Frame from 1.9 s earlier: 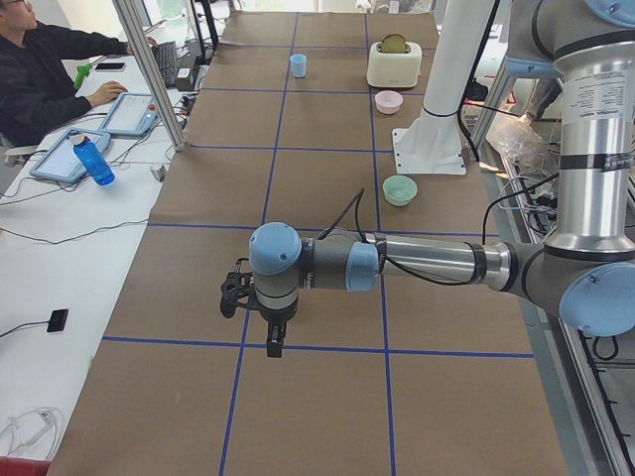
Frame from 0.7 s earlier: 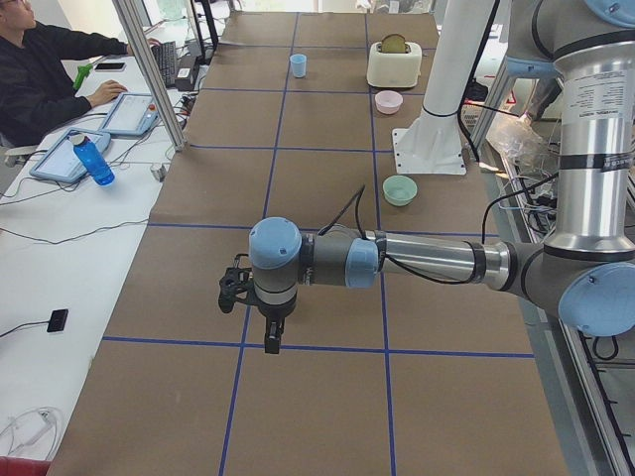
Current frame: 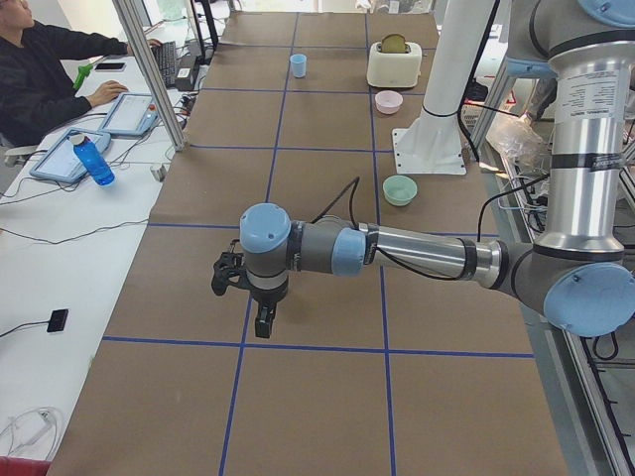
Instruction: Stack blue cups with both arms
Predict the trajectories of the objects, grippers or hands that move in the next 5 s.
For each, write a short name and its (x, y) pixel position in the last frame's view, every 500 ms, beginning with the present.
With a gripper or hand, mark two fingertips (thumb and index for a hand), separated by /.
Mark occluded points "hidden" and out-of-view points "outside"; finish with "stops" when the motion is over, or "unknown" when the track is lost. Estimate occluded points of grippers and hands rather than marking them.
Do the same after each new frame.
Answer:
light blue cup: hidden hidden (274, 284) (274, 284) (274, 284) (275, 284) (275, 285) (275, 285) (275, 285) (274, 271) (273, 238)
robot's left gripper: (263, 327)/(272, 293) (252, 302)/(263, 273) (242, 298)/(253, 270) (245, 294)/(257, 268) (248, 299)/(260, 273) (254, 305)/(266, 278) (258, 305)/(269, 279) (260, 307)/(271, 282) (262, 304)/(271, 285) (266, 293)/(266, 292) (261, 275)/(261, 274)

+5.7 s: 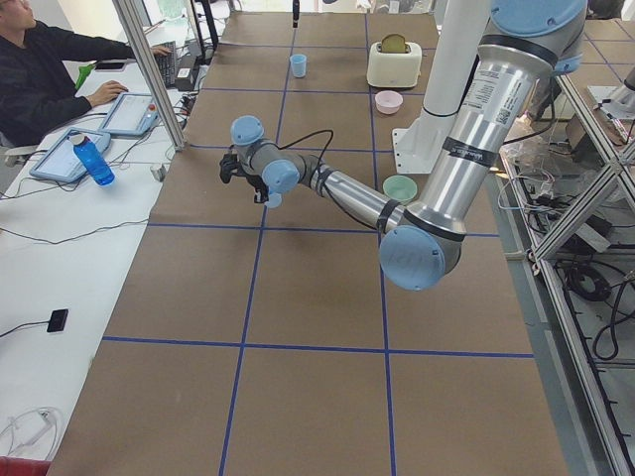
light blue cup: (271, 193) (285, 168) (300, 143) (305, 134) (306, 132) (306, 133) (307, 133) (307, 133) (309, 135) stops
hand on the right: (159, 54)/(170, 52) (159, 54)/(170, 52) (159, 54)/(170, 52) (159, 54)/(170, 52) (156, 52)/(167, 49) (151, 50)/(162, 46) (148, 50)/(158, 45) (147, 51)/(158, 45) (149, 50)/(160, 44) stops
robot's left gripper: (268, 196)/(268, 195) (290, 161)/(290, 160) (303, 143)/(303, 142) (306, 137)/(306, 137) (306, 137)/(306, 136) (306, 137)/(306, 137) (307, 137)/(306, 137) (307, 138)/(307, 137) (307, 138)/(307, 137) (310, 140)/(310, 139) (313, 142)/(312, 141)
robot's right gripper: (292, 27)/(292, 19) (288, 37)/(288, 28) (285, 46)/(285, 37) (284, 50)/(285, 42) (287, 52)/(287, 45) (292, 54)/(293, 47) (295, 56)/(295, 49) (295, 57)/(295, 52) (295, 57)/(295, 56) (292, 58)/(292, 58) (286, 58)/(286, 58)

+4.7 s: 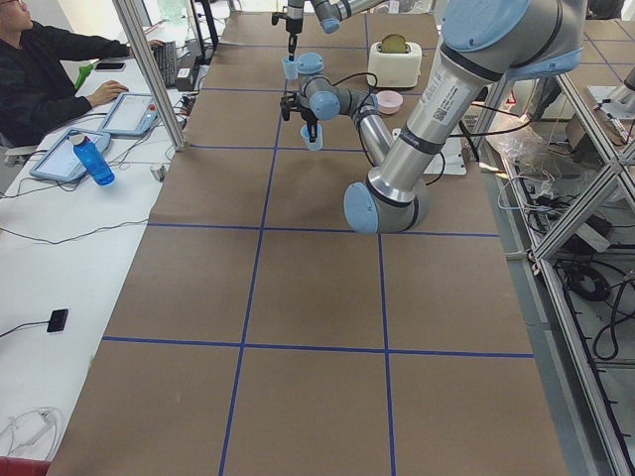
light blue cup: (291, 67) (288, 67) (285, 67) (283, 66) (283, 66) (283, 66) (281, 68) (280, 69) (281, 73) (287, 81) (294, 90)
robot's left gripper: (312, 142)/(312, 141) (313, 141)/(313, 141) (311, 142)/(311, 141) (310, 143)/(310, 142) (310, 143)/(310, 142) (310, 145)/(310, 144) (309, 144)/(309, 142) (310, 148)/(309, 133) (304, 152)/(304, 131) (278, 172)/(283, 150) (260, 204)/(269, 181)
robot's right gripper: (289, 59)/(289, 58) (285, 58)/(285, 58) (282, 58)/(282, 58) (282, 58)/(282, 58) (282, 58)/(282, 58) (282, 58)/(282, 58) (282, 58)/(282, 58) (282, 59)/(282, 58) (277, 63)/(277, 63) (283, 71)/(283, 71) (295, 80)/(295, 80)

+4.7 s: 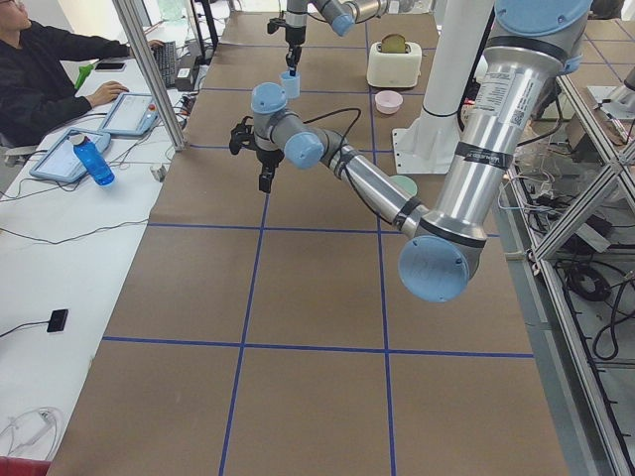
light blue cup: (290, 84) (297, 94) (304, 104) (307, 111) (306, 114) (306, 117) (306, 118) (306, 119) stops
robot's left gripper: (271, 185)/(278, 162) (254, 213)/(264, 189) (248, 231)/(259, 206) (252, 249)/(262, 221) (257, 268)/(267, 239) (260, 273)/(271, 244) stops
robot's right gripper: (288, 73)/(289, 73) (299, 86)/(299, 85) (307, 97)/(307, 97) (309, 101)/(309, 101) (307, 105)/(307, 105) (306, 107)/(306, 106) (306, 107)/(306, 107) (307, 109)/(307, 108) (308, 110)/(308, 110) stops

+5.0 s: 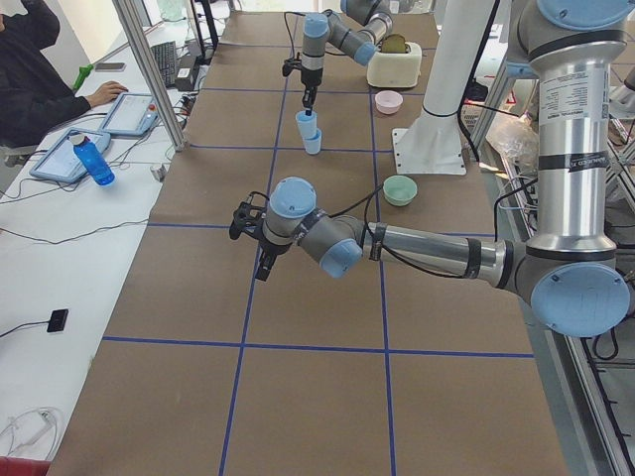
light blue cup: (307, 124) (307, 123) (309, 122) (310, 125) (311, 131) (311, 136) stops
robot's left gripper: (261, 274)/(272, 244) (261, 274)/(272, 245) (261, 274)/(272, 245) (261, 274)/(272, 245) (261, 274)/(272, 244) (261, 273)/(272, 244) (261, 274)/(272, 244) (264, 273)/(275, 244) (268, 276)/(278, 246) (270, 280)/(280, 249) (268, 298)/(276, 265)
robot's right gripper: (307, 114)/(307, 114) (308, 114)/(308, 113) (309, 113)/(309, 112) (311, 113)/(311, 112) (312, 114)/(312, 114) (312, 115)/(313, 113) (305, 112)/(309, 101) (284, 68)/(284, 57) (282, 32)/(280, 22) (288, 14)/(287, 5) (293, 12)/(292, 3)

